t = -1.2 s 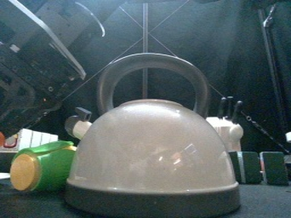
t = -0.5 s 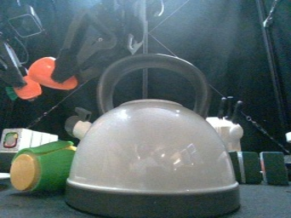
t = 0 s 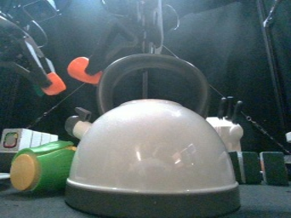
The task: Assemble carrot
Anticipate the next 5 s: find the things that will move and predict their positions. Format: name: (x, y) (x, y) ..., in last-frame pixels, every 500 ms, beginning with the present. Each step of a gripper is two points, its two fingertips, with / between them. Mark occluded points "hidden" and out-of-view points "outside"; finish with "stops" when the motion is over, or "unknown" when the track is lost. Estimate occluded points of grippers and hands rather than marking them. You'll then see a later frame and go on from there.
orange carrot half with green stem: (52, 85) (78, 84) (86, 80) (84, 72) (87, 66) (85, 68) stops
orange carrot tip half: (84, 71) (111, 85) (122, 86) (117, 80) (106, 76) (99, 71) (98, 70) (96, 69) (96, 69) stops
left gripper: (48, 85)/(53, 75) (73, 87)/(78, 76) (81, 84)/(86, 74) (80, 77)/(86, 66) (83, 73)/(89, 59) (83, 75)/(92, 62) stops
right gripper: (89, 72)/(96, 71) (119, 86)/(114, 82) (131, 87)/(121, 81) (126, 82)/(116, 75) (116, 81)/(108, 70) (110, 76)/(103, 66) (110, 75)/(102, 66) (109, 74)/(101, 65) (108, 73)/(100, 65) stops

